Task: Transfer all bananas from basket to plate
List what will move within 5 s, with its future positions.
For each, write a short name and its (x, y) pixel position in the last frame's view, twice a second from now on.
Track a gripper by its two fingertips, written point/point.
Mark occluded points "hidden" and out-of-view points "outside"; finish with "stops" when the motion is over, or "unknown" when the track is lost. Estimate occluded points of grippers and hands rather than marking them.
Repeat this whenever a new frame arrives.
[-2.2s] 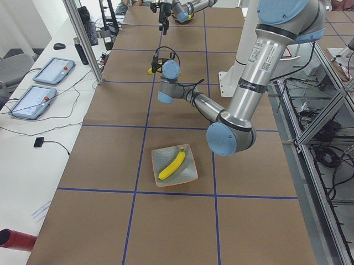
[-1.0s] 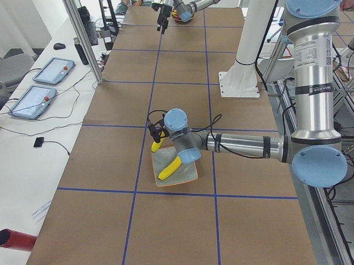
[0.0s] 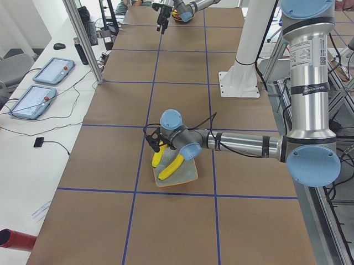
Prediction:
yellow banana: (161, 152) (160, 156) (163, 158) (166, 160) (169, 162) stops
robot's left gripper: (168, 148)/(164, 142) (167, 152)/(163, 146) (170, 156)/(165, 149) (172, 160)/(164, 147) (166, 152)/(161, 137) (161, 153)/(160, 137) stops
robot's right gripper: (158, 31)/(162, 34) (158, 31)/(162, 34) (158, 31)/(162, 34) (158, 31)/(162, 34) (159, 29)/(163, 32) (164, 23)/(165, 22) (168, 13)/(169, 10) (172, 8)/(172, 4) (175, 10)/(174, 6) (176, 11)/(176, 7) (177, 12)/(176, 8)

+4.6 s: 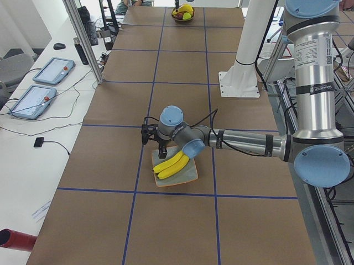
yellow banana: (184, 8) (184, 8) (184, 8) (184, 8) (183, 7) (183, 5) (177, 3) (168, 8) (161, 20) (161, 33) (165, 40)
robot's left gripper: (160, 155)/(159, 139) (159, 154)/(158, 138) (156, 151)/(155, 135) (156, 151)/(155, 134) (156, 150)/(155, 134) (156, 150)/(155, 134) (151, 144)/(150, 128) (142, 127)/(142, 111) (142, 111)/(142, 95) (149, 89)/(152, 75) (162, 68)/(165, 54)
robot's right gripper: (177, 12)/(176, 7) (178, 12)/(177, 8) (179, 12)/(177, 8) (178, 12)/(178, 10) (178, 12)/(177, 10) (177, 7)/(177, 5) (173, 3)/(173, 1) (161, 9)/(161, 8) (151, 23)/(153, 22) (152, 36)/(154, 35) (158, 42)/(159, 41)

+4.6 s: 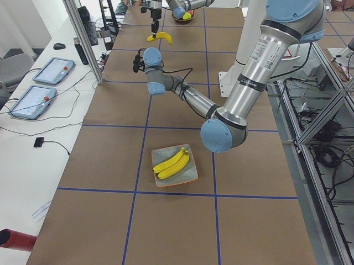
yellow banana: (161, 36) (167, 41) (172, 45) (174, 48) (173, 48) (172, 48) (172, 49) (172, 50) (171, 53) (167, 59) (164, 75)
robot's left gripper: (153, 83)/(155, 69) (165, 63)/(168, 50) (169, 57)/(173, 44) (175, 55)/(179, 42) (178, 53)/(182, 41) (180, 52)/(184, 41) (181, 51)/(184, 42) (181, 50)/(184, 44) (182, 49)/(184, 43) (176, 63)/(178, 56) (168, 93)/(168, 87)
robot's right gripper: (154, 38)/(155, 37) (160, 44)/(161, 43) (166, 50)/(166, 48) (167, 50)/(167, 49) (167, 50)/(167, 49) (166, 50)/(167, 49) (166, 50)/(166, 49) (167, 49)/(167, 48) (167, 46)/(167, 44) (162, 37)/(163, 35) (158, 35)/(160, 33)

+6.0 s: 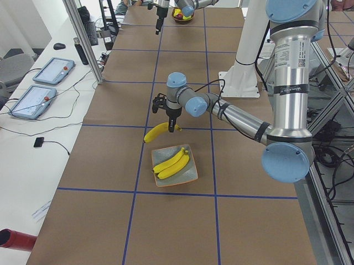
yellow banana: (160, 130) (163, 138) (163, 144) (164, 150) (164, 154) (166, 156) stops
robot's left gripper: (172, 134)/(174, 128) (174, 141)/(176, 135) (175, 147)/(177, 142) (176, 152)/(177, 146) (175, 155)/(177, 145) (170, 145)/(173, 132) (161, 125)/(163, 112) (160, 122)/(162, 109) stops
robot's right gripper: (157, 35)/(159, 32) (157, 35)/(159, 32) (157, 35)/(159, 31) (157, 34)/(159, 31) (157, 34)/(159, 31) (157, 31)/(159, 28) (161, 21)/(162, 16) (168, 8)/(169, 3) (176, 4)/outside (181, 6)/(183, 2) (183, 7)/(185, 4)

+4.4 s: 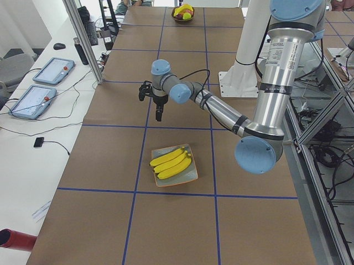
yellow banana: (181, 10) (181, 10) (181, 10) (181, 9) (178, 6) (174, 3) (163, 8) (152, 13) (154, 27) (158, 41) (161, 42)
robot's left gripper: (159, 121)/(162, 108) (159, 121)/(161, 108) (159, 120)/(161, 108) (158, 119)/(161, 107) (158, 119)/(161, 107) (158, 117)/(160, 105) (153, 108)/(155, 96) (148, 94)/(148, 82) (145, 84)/(143, 71) (148, 73)/(145, 59) (154, 63)/(151, 49)
robot's right gripper: (180, 5)/(182, 2) (183, 7)/(185, 4) (184, 8)/(186, 5) (185, 9)/(187, 6) (185, 8)/(186, 7) (179, 2)/(180, 1) (171, 3)/(172, 3) (157, 11)/(159, 12) (151, 29)/(154, 30) (160, 41)/(163, 44) (166, 44)/(168, 47)

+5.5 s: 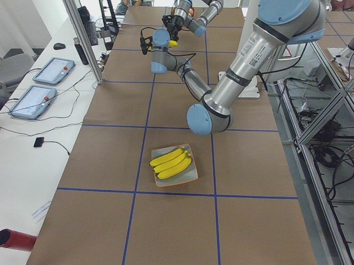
yellow banana: (164, 43) (164, 42) (163, 40) (164, 40) (166, 40) (166, 41) (166, 45) (162, 62) (158, 78) (156, 103) (154, 135)
robot's left gripper: (159, 56)/(156, 41) (161, 55)/(159, 40) (164, 52)/(161, 37) (163, 50)/(161, 37) (162, 49)/(160, 37) (163, 47)/(161, 39) (163, 47)/(162, 41) (160, 65)/(159, 59) (154, 87)/(153, 81) (154, 116)/(153, 110) (151, 138)/(151, 132)
robot's right gripper: (167, 43)/(169, 47) (166, 42)/(169, 46) (166, 40)/(169, 45) (167, 40)/(170, 45) (169, 40)/(171, 45) (169, 40)/(172, 45) (168, 34)/(173, 44) (168, 33)/(172, 42) (163, 35)/(165, 40) (159, 29)/(159, 29) (159, 24)/(159, 22)

